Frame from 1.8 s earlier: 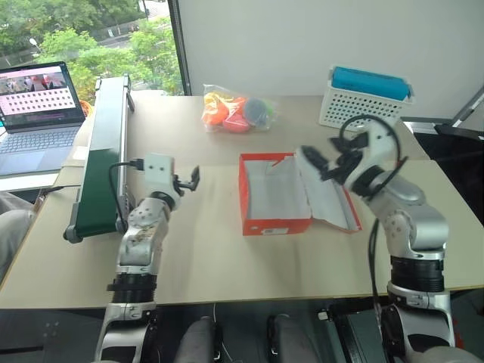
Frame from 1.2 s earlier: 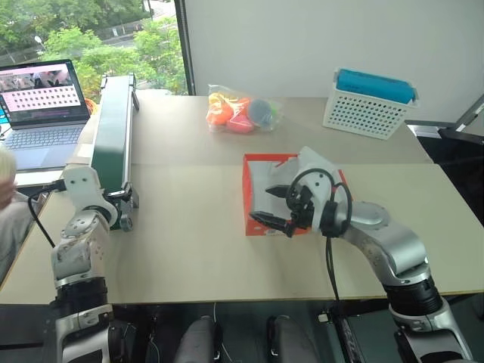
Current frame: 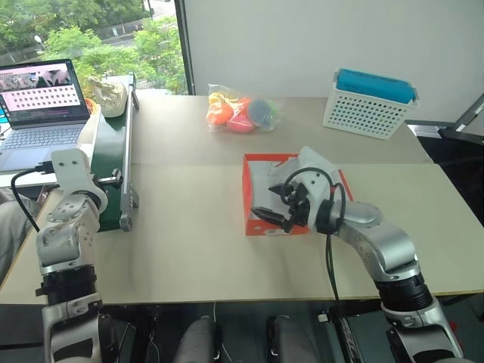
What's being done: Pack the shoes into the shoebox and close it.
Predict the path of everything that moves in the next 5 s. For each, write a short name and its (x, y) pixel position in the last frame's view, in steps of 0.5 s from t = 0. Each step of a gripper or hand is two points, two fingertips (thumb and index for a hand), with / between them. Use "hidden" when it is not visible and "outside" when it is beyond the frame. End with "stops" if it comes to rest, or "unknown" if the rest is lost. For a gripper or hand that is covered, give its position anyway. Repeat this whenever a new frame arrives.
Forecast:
red shoebox with hinged lid: (293, 194) (293, 194) (293, 194) (293, 194) (293, 194) (293, 194) (293, 194) (293, 194) (291, 193) (298, 189) (303, 188)
cream lace-up shoe: (110, 97) (107, 114) (105, 133) (103, 153) (105, 163) (183, 153) (230, 151) (237, 152) (271, 157) (297, 177) (296, 189)
left gripper: (73, 169)/(118, 170) (68, 168)/(113, 170) (66, 166)/(110, 169) (75, 168)/(114, 171) (89, 168)/(116, 173) (167, 163)/(195, 171) (213, 162)/(242, 172) (221, 163)/(251, 175) (229, 176)/(257, 194) (236, 195)/(256, 220) (237, 200)/(255, 228)
right gripper: (250, 209)/(268, 189) (251, 209)/(268, 189) (251, 208)/(269, 188) (252, 204)/(271, 185) (254, 200)/(274, 181) (238, 157)/(253, 156) (230, 145)/(242, 148) (234, 153)/(243, 153) (273, 156)/(279, 154) (299, 176)/(303, 171) (289, 186)/(299, 178)

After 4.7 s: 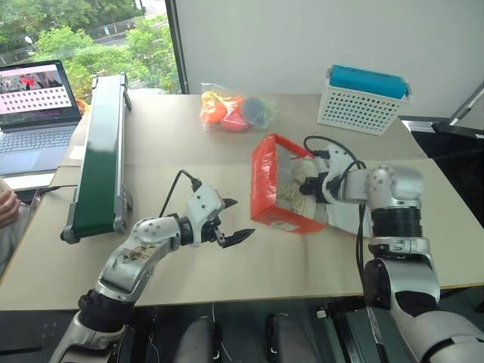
red shoebox with hinged lid: (304, 188) (302, 189) (295, 193) (298, 193) stops
cream lace-up shoe: (300, 188) (293, 189) (286, 193) (290, 193) stops
cream lace-up shoe: hidden hidden hidden hidden (97, 74) (112, 91) (110, 109) (108, 126) (104, 147) (102, 163) (108, 164)
left gripper: (237, 201)/(255, 229) (237, 200)/(256, 228) (185, 168)/(213, 181) (92, 164)/(135, 163) (82, 175)/(125, 175) (84, 177)/(127, 178) (85, 176)/(129, 178) (83, 168)/(127, 168) (82, 165)/(126, 166) (90, 169)/(135, 170) (94, 173)/(121, 174)
right gripper: (299, 189)/(304, 183) (281, 184)/(295, 174) (272, 132)/(296, 125) (242, 209)/(258, 182) (240, 225)/(256, 199) (238, 226)/(255, 201) (238, 229)/(254, 203) (237, 230)/(253, 204) (237, 227)/(254, 203) (237, 226)/(254, 202) (236, 221)/(254, 198)
human hand: (10, 192)/(16, 196) (2, 191)/(5, 196) (9, 197)/(17, 203) (42, 138)/(52, 143) (67, 84)/(80, 87) (28, 134)/(38, 135) (18, 184)/(24, 188) (14, 203)/(19, 209) (14, 200)/(18, 206) (11, 187)/(17, 191) (13, 184)/(18, 188)

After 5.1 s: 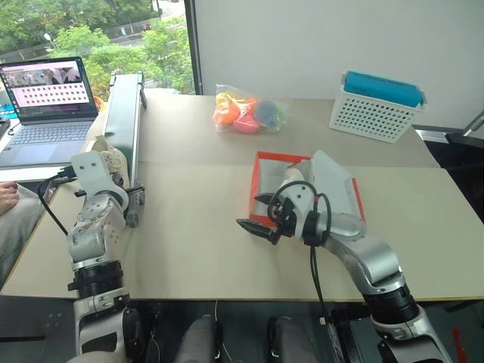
cream lace-up shoe: (293, 194) (290, 194) (288, 193) (286, 193) (286, 193) (286, 193) (290, 193) (300, 193) (309, 194) stops
cream lace-up shoe: (109, 165) (150, 160) (202, 154) (237, 150) (251, 153) (264, 155) (271, 169) (278, 178) (285, 188) (283, 190) (282, 193)
left gripper: (95, 174)/(118, 175) (138, 167)/(158, 167) (191, 159)/(207, 158) (225, 155)/(239, 154) (223, 157)/(237, 159) (221, 160)/(235, 164) (222, 163)/(235, 168) (223, 165)/(238, 171) (225, 167)/(240, 173) (223, 166)/(238, 172) (222, 166)/(236, 172)
right gripper: (236, 220)/(254, 197) (238, 190)/(254, 182) (240, 152)/(254, 163) (242, 131)/(255, 152) (257, 137)/(267, 151) (273, 143)/(279, 149) (279, 157)/(284, 159) (285, 168)/(290, 167) (291, 179)/(296, 175) (285, 184)/(290, 179) (279, 191)/(284, 185)
human hand: (13, 183)/(18, 188) (9, 186)/(13, 192) (4, 190)/(7, 198) outside outside outside outside outside (1, 194)/(3, 203) (1, 193)/(4, 202) (3, 191)/(6, 200)

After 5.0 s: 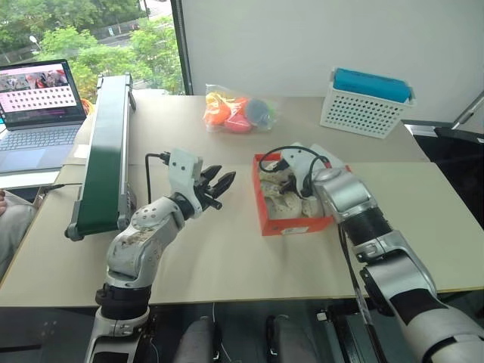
red shoebox with hinged lid: (304, 193) (298, 195) (290, 198) (285, 199) (287, 197) (291, 197) (292, 196) (290, 196) (290, 196) (285, 192) (278, 191)
cream lace-up shoe: (307, 194) (301, 196) (292, 198) (287, 199) (289, 197) (291, 197) (292, 196) (290, 196) (290, 196) (283, 192) hidden
cream lace-up shoe: (282, 193) (275, 196) (266, 199) (260, 201) (261, 202) (263, 203) (264, 203) (262, 203) (262, 203) (259, 203) hidden
left gripper: (222, 166)/(236, 172) (224, 169)/(237, 175) (227, 172)/(240, 179) (229, 174)/(243, 181) (232, 175)/(245, 183) (232, 185)/(245, 194) (233, 197)/(243, 208) (238, 196)/(247, 208) (238, 189)/(248, 201) (238, 188)/(247, 201) (234, 185)/(245, 198)
right gripper: (279, 191)/(284, 185) (274, 191)/(280, 185) (266, 190)/(272, 185) (257, 188)/(265, 183) (255, 182)/(265, 178) (291, 175)/(301, 172) (349, 204)/(357, 202) (357, 243)/(363, 240) (346, 229)/(351, 226) (337, 208)/(342, 203) (309, 169)/(315, 167)

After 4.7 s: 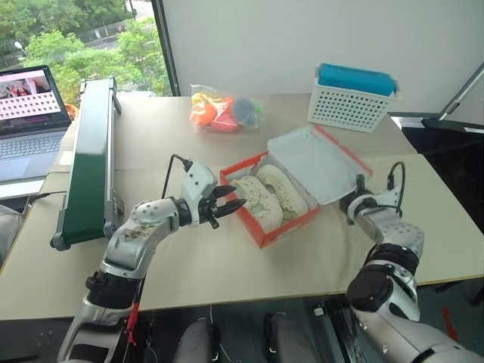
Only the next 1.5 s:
red shoebox with hinged lid: (288, 186) (271, 195) (275, 196) (279, 197)
left gripper: (237, 188)/(247, 200) (233, 183)/(244, 197) (220, 182)/(231, 195) (207, 175)/(222, 183)
right gripper: (340, 201)/(345, 196) (288, 148)/(295, 148) (262, 188)/(267, 184) (271, 186)/(276, 179)

